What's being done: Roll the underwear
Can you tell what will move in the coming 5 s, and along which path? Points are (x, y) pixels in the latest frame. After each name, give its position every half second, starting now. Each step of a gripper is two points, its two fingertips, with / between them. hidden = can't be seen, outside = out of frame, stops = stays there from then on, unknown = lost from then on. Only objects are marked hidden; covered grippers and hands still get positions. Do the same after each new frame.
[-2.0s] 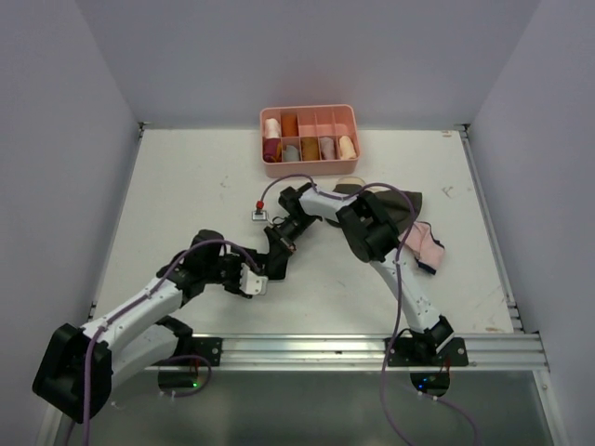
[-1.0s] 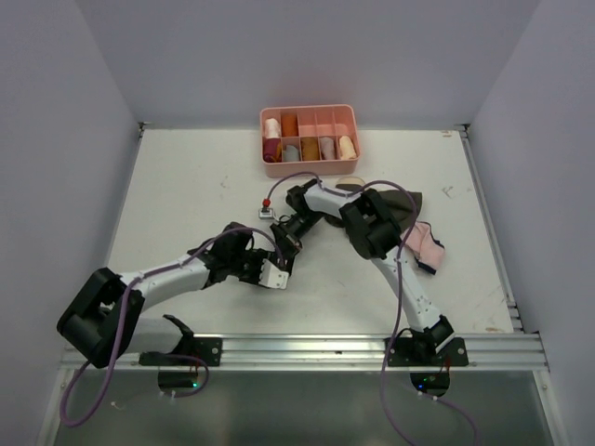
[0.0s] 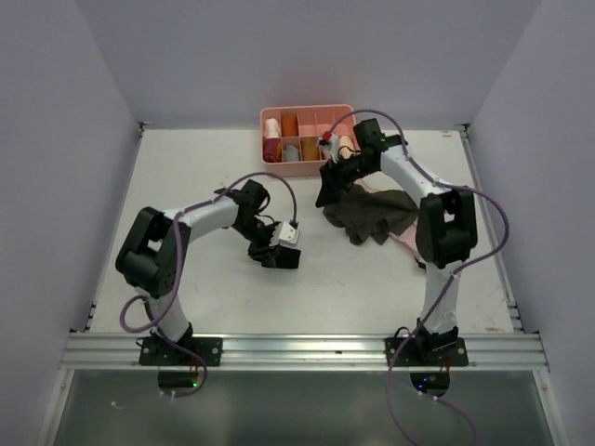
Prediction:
black underwear: (281, 258) (278, 272) (275, 279) (275, 281) (275, 282) (275, 283) (274, 283) (274, 265) (277, 212) hidden hidden
robot's left gripper: (278, 257)/(275, 267) (276, 271)/(274, 275) (274, 276)/(274, 278) (274, 277)/(273, 279) (274, 278)/(273, 280) (273, 278)/(272, 280) (272, 280)/(271, 280) (258, 218)/(259, 235) (180, 142)/(210, 165) (193, 176)/(221, 187) (195, 189)/(223, 198)
robot's right gripper: (316, 206)/(323, 194) (315, 245)/(316, 224) (291, 277)/(285, 252) (289, 291)/(284, 264) (280, 292)/(276, 270) (278, 291)/(275, 272) (276, 285)/(275, 278) (278, 279)/(278, 271) (301, 153)/(308, 147) (311, 117)/(318, 114) (315, 113)/(322, 110)

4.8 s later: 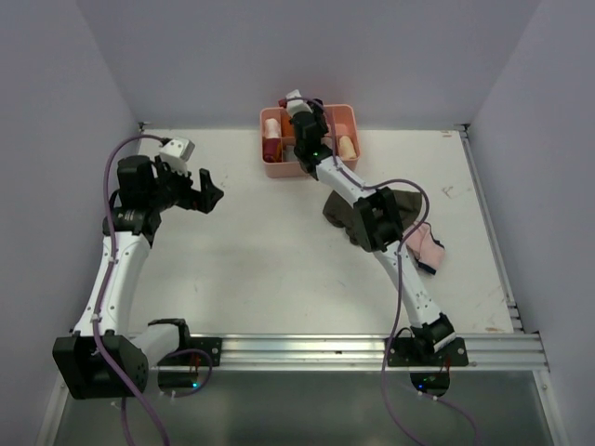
robot's left gripper: (193, 181)/(222, 192) (195, 192)/(223, 201) (194, 196)/(223, 204) (194, 198)/(223, 205) (195, 200)/(223, 207) (195, 201)/(223, 208) (196, 203)/(224, 210) stops
robot's right gripper: (316, 119)/(322, 116) (311, 112)/(318, 110) (308, 126)/(315, 125) (310, 132)/(317, 131) (310, 132)/(317, 132) (302, 133)/(319, 132) (296, 132)/(319, 131) (295, 127)/(320, 127) (300, 117)/(319, 118) (302, 115)/(317, 116) (306, 127)/(319, 128)

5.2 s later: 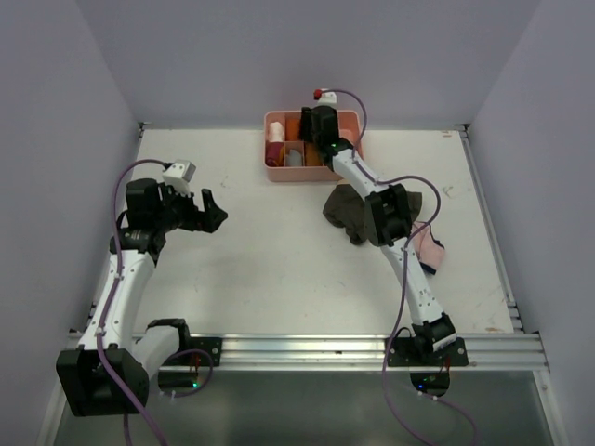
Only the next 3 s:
robot's left gripper: (198, 207)/(226, 213) (198, 208)/(226, 214) (198, 208)/(226, 215) (198, 211)/(226, 217) (198, 210)/(226, 216) (198, 211)/(226, 218) (196, 171)/(225, 182)
robot's right gripper: (304, 127)/(320, 128) (304, 115)/(326, 116) (312, 112)/(324, 114) (315, 128)/(324, 131) (313, 133)/(319, 136) (308, 132)/(319, 136) (308, 105)/(337, 102)

